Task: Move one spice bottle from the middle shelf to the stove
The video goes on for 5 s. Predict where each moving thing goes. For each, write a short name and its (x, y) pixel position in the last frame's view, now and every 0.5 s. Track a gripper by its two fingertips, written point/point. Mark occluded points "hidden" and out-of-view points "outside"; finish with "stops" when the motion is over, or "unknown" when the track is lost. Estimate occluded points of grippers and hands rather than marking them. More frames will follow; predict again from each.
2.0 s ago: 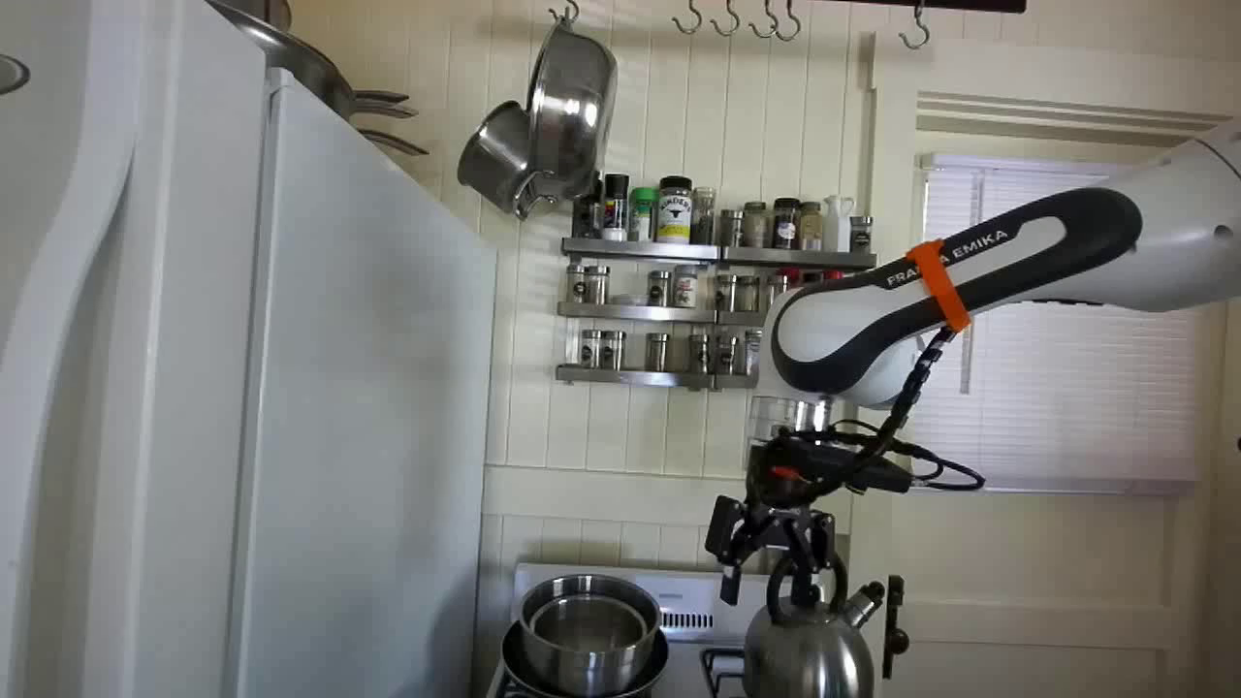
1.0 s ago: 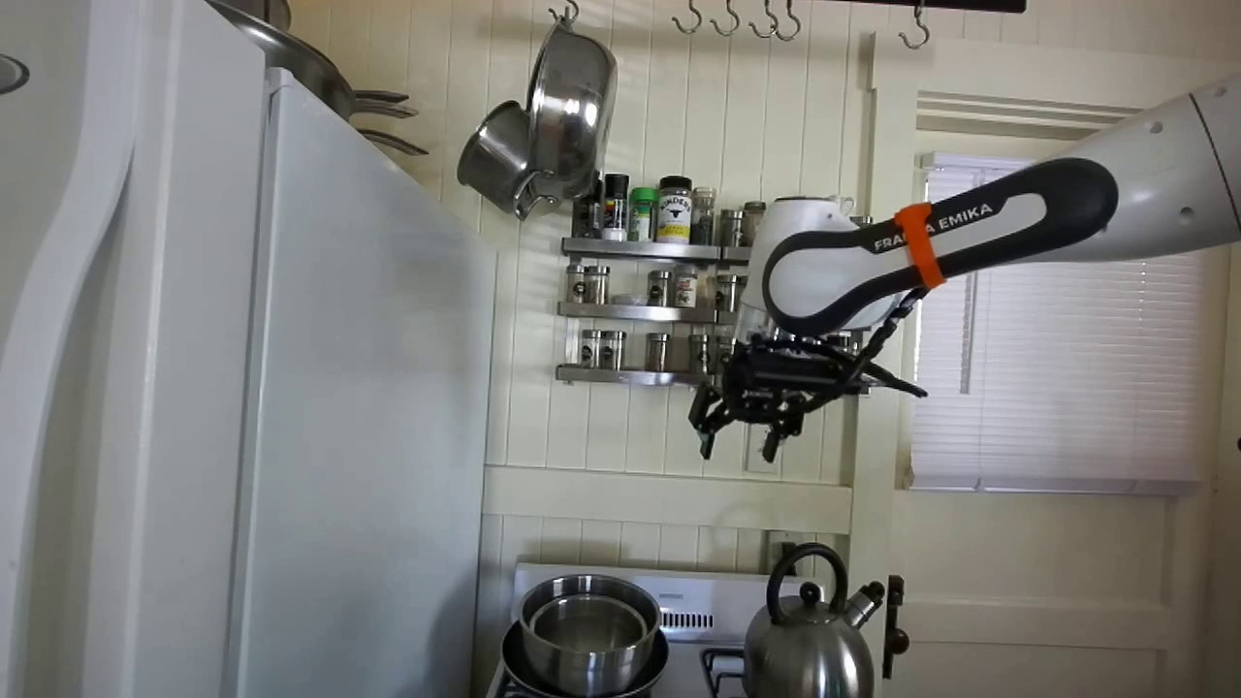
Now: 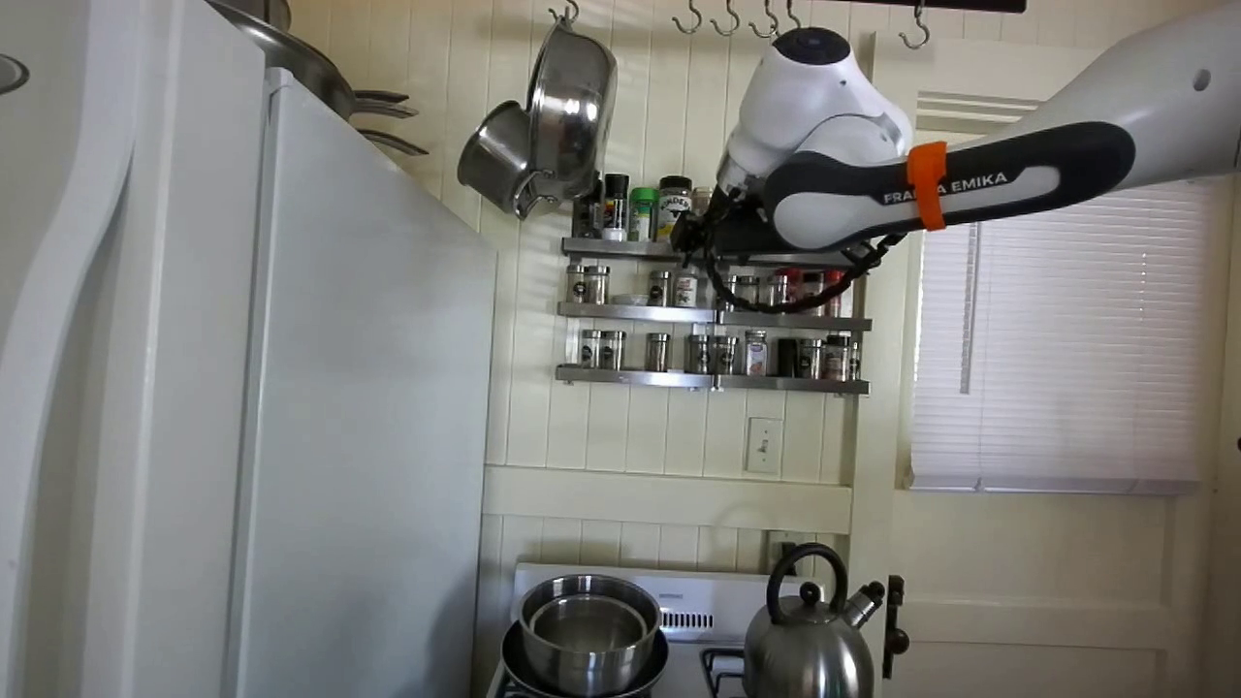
gripper: (739, 260)/(686, 263) (740, 262)/(688, 265) (739, 267)/(692, 268) (738, 279)/(692, 281) (741, 278)/(697, 278) (724, 291)/(682, 289) (718, 291)/(678, 289) (710, 291)/(677, 290) stops

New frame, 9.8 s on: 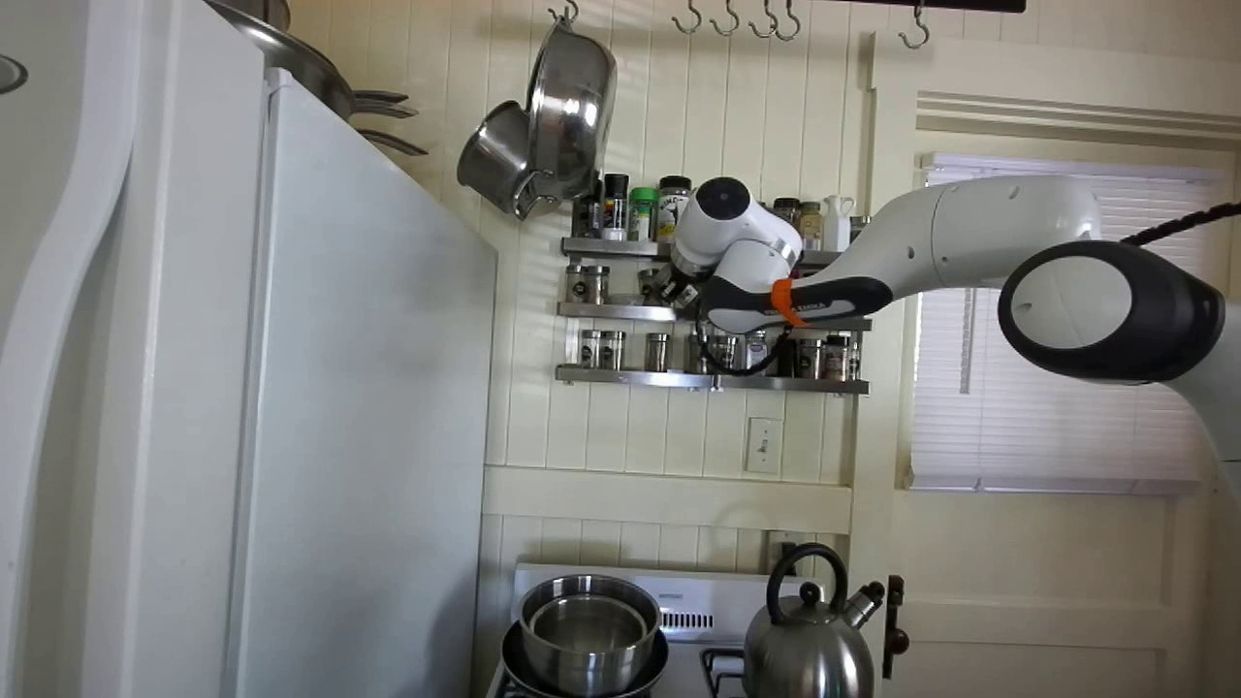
white-labeled spice bottle: (686, 291) (685, 291) (679, 279) (676, 268) (675, 259) (673, 250) (697, 290) (728, 341) (752, 388) (737, 405) (723, 429)
gripper: (683, 283)/(670, 296) (682, 281)/(669, 295) (684, 270)/(673, 285) (684, 263)/(674, 278) (680, 261)/(669, 274) (673, 263)/(659, 268) (674, 254)/(660, 247) (739, 337)/(722, 327) (753, 399)/(734, 388) (751, 396)/(732, 387) (734, 439)/(711, 437)

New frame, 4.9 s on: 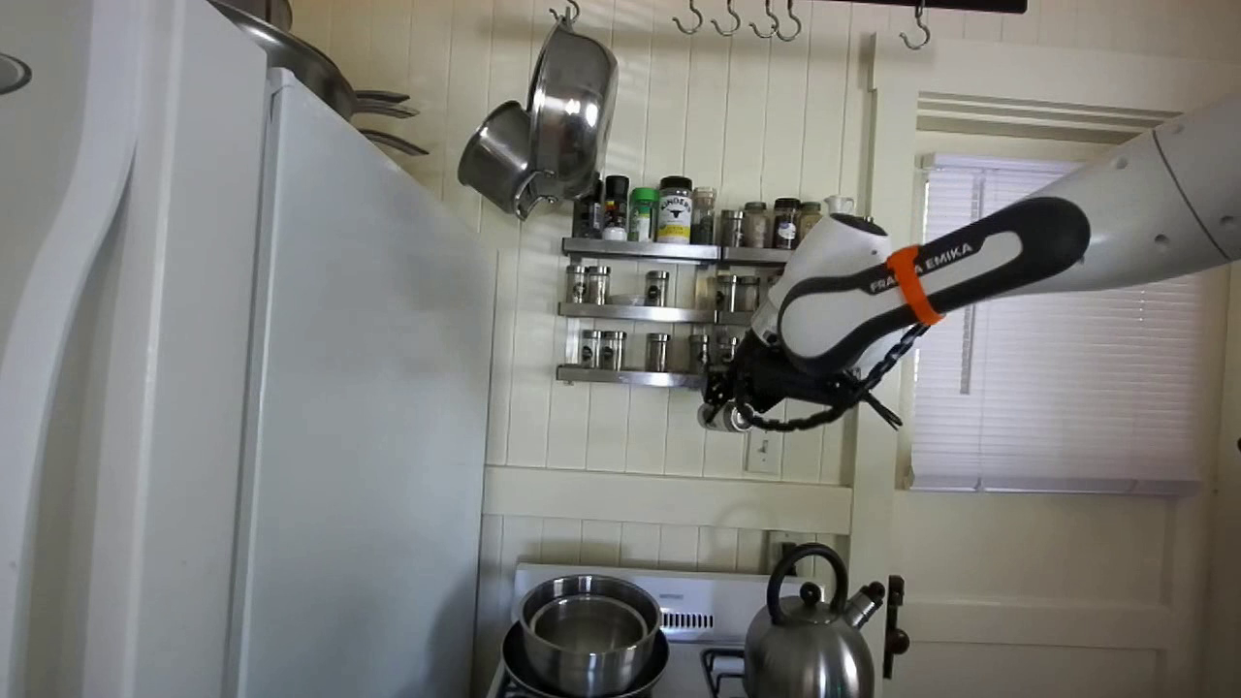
white-labeled spice bottle: (725, 417) (718, 464) (715, 508) (718, 546) (722, 584) (732, 610) (731, 643) hidden hidden hidden (776, 669)
gripper: (729, 423)/(707, 420) (729, 480)/(704, 478) (720, 495)/(694, 491) (717, 522)/(691, 520) (728, 575)/(699, 572) (737, 610)/(708, 601) (740, 636)/(712, 622) outside/(703, 694) outside outside outside

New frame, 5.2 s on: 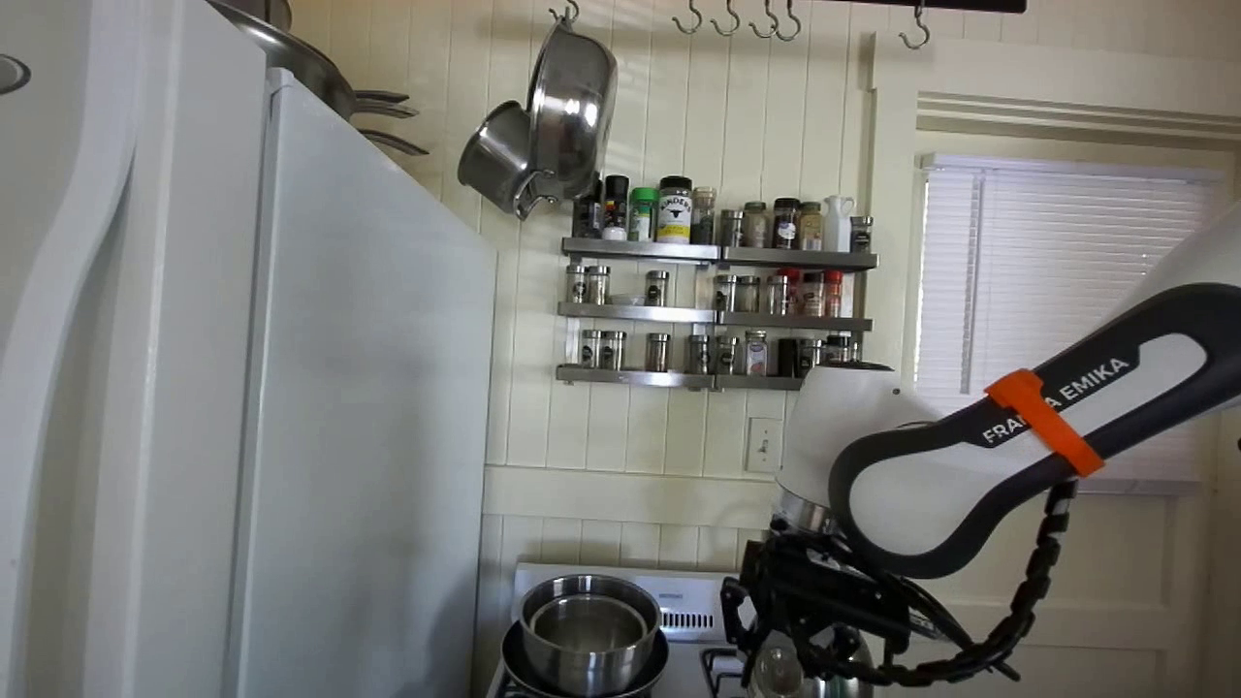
gripper: (787, 696)/(749, 683) outside/(749, 689) outside outside outside outside outside outside outside outside outside

